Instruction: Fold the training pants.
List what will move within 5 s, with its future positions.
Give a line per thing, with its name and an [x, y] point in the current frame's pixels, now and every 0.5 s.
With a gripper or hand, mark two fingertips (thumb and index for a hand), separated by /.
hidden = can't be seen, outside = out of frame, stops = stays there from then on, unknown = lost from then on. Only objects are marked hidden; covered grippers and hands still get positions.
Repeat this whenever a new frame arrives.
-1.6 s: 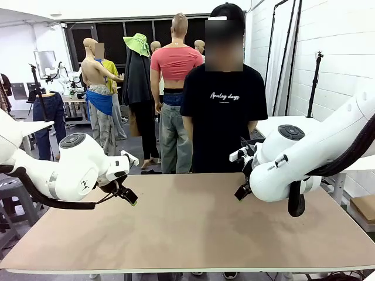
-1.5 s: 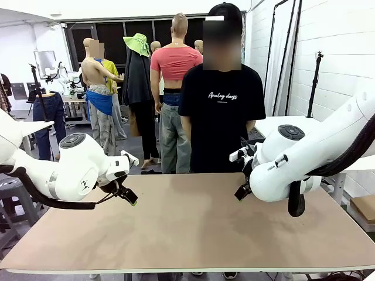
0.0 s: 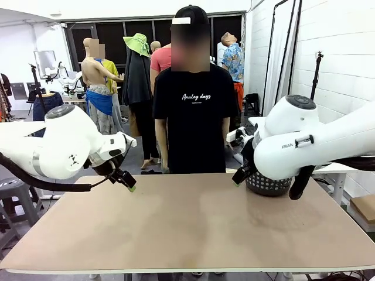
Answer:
gray training pants: [269, 168] [269, 168] [269, 168] [269, 168] [269, 168] [269, 168] [269, 168] [271, 151] [273, 122] [250, 78] [209, 60]
hand on the left: [169, 172]/[166, 178] [175, 175]/[172, 181] [180, 175]/[177, 182] [184, 174]/[182, 181] [204, 171]/[203, 177] [234, 166]/[234, 173] [264, 161]/[266, 168] [272, 134]/[276, 141] [267, 93]/[270, 99] [234, 33]/[239, 37] [184, 19]/[185, 17]
hand on the right: outside [234, 174]/[237, 180] [234, 173]/[237, 179] [234, 172]/[237, 179] [234, 172]/[237, 178] [235, 171]/[238, 176] [235, 171]/[239, 175] [237, 170]/[240, 174] [239, 170]/[242, 174] [238, 167]/[241, 173] [229, 147]/[231, 157]
robot's left gripper: [133, 190]/[116, 182] [136, 179]/[119, 170] [135, 168]/[117, 159] [135, 166]/[118, 155] stops
robot's right gripper: [252, 174]/[235, 185] [253, 161]/[236, 172] [255, 154]/[237, 165] stops

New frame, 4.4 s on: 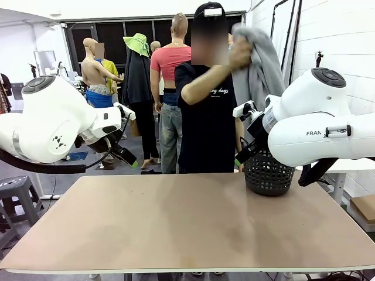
gray training pants: [259, 87] [215, 44] [183, 123] [184, 131] [197, 140] [213, 142] [214, 147] [209, 152] [210, 152] [212, 152] [208, 151]
hand on the left: [246, 41]/[252, 47] [185, 1]/[187, 0] [180, 88]/[177, 84] [177, 98]/[174, 96] [189, 116]/[191, 123] [205, 117]/[205, 124] [201, 116]/[202, 123] [192, 103]/[194, 108] [200, 102]/[204, 107] [209, 100]/[214, 107] [196, 99]/[200, 107]
hand on the right: [239, 169]/[242, 174] [234, 159]/[237, 168] [209, 100]/[204, 115] [209, 124]/[204, 136] [217, 94]/[213, 98] [209, 87]/[206, 93] [211, 88]/[208, 95] [220, 99]/[218, 105] [215, 95]/[210, 102] [209, 92]/[203, 98] [219, 110]/[214, 119]

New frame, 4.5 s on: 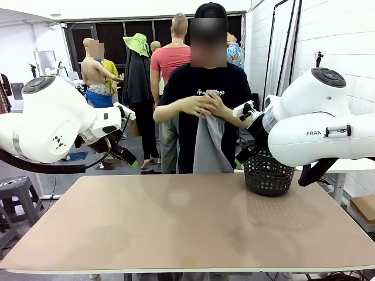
gray training pants: [212, 152] [208, 151] [204, 151] [206, 164] [206, 171] [203, 161] [200, 127] [197, 94] [190, 103] [199, 143] [202, 143]
hand on the left: [209, 100]/[214, 107] [196, 99]/[200, 107] [183, 98]/[186, 107] [184, 117]/[186, 127] [182, 131]/[181, 137] [173, 120]/[172, 125] [159, 69]/[160, 75] [146, 19]/[147, 25] [142, 19]/[140, 20] [181, 72]/[184, 70] [201, 77]/[204, 74]
hand on the right: [209, 92]/[203, 98] [219, 110]/[214, 119] [229, 129]/[226, 140] [230, 122]/[225, 130] [228, 134]/[227, 142] [228, 121]/[226, 127] [233, 69]/[231, 77] [238, 17]/[236, 26] [236, 25]/[229, 33] [215, 69]/[209, 77] [213, 74]/[207, 79]

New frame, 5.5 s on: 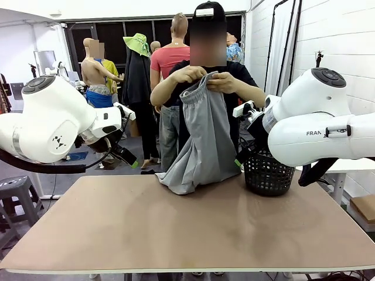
gray training pants: [204, 141] [207, 129] [204, 125] [203, 124] [191, 105] [191, 100] [196, 110] [195, 118] [191, 124] [187, 119] [183, 122]
hand on the left: [203, 75]/[206, 74] [189, 79]/[196, 81] [185, 61]/[191, 57] [186, 59]/[188, 64] [192, 28]/[196, 33] [196, 18]/[201, 25] [199, 38]/[203, 44] [197, 54]/[201, 59] [188, 65]/[191, 73] [185, 60]/[188, 68] [182, 68]/[185, 75]
hand on the right: [216, 73]/[208, 80] [220, 63]/[212, 68] [217, 61]/[209, 70] [227, 114]/[226, 119] [219, 136]/[216, 144] [219, 159]/[214, 169] [222, 93]/[218, 103] [210, 54]/[203, 61] [204, 64]/[198, 69] [215, 77]/[216, 73] [230, 156]/[236, 158]

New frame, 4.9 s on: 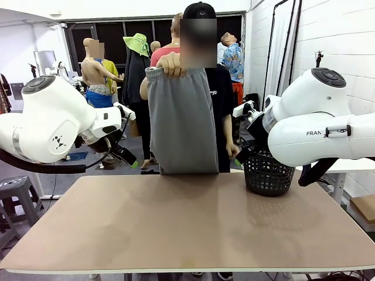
gray training pants: [182, 123] [186, 121] [190, 121] [191, 122] [191, 123] [190, 123] [192, 123] [192, 123] [193, 124] stops
hand on the left: [180, 68]/[183, 76] [189, 66]/[189, 74] [195, 67]/[194, 76] [198, 69]/[198, 78] [198, 72]/[197, 82] [196, 73]/[196, 83] [199, 73]/[198, 83] [200, 73]/[199, 83] [201, 74]/[200, 84] [202, 75]/[201, 85] [204, 76]/[203, 86]
robot's left gripper: [135, 166]/[118, 155] [135, 166]/[118, 155] [135, 166]/[118, 155] [135, 166]/[118, 155] [129, 171]/[114, 158] [110, 175]/[104, 157] [107, 175]/[105, 155] [107, 174]/[108, 154] [119, 163]/[124, 144] [132, 158]/[136, 139] [133, 158]/[138, 139]
robot's right gripper: [255, 151]/[238, 163] [255, 151]/[238, 163] [255, 151]/[238, 163] [255, 151]/[238, 163] [256, 148]/[242, 163] [258, 141]/[252, 162] [255, 146]/[251, 166] [254, 144]/[251, 164] [248, 139]/[248, 158] [240, 135]/[239, 152] [240, 134]/[239, 151]

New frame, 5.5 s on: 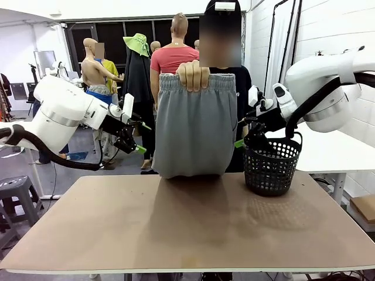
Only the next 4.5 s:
robot's left gripper: [146, 151]/[151, 131] [151, 152]/[157, 133] [158, 149]/[163, 131] [163, 149]/[168, 131] [167, 146]/[172, 128] [170, 141]/[174, 123] [173, 137]/[176, 120] [180, 127]/[182, 112] [183, 122]/[185, 111] [187, 119]/[188, 108]
robot's right gripper: [236, 128]/[234, 145] [231, 135]/[232, 150] [228, 130]/[229, 146] [225, 127]/[225, 144] [223, 126]/[224, 143] [222, 123]/[223, 140] [221, 122]/[222, 138] [218, 111]/[219, 127] [218, 109]/[219, 123] [217, 104]/[217, 115]

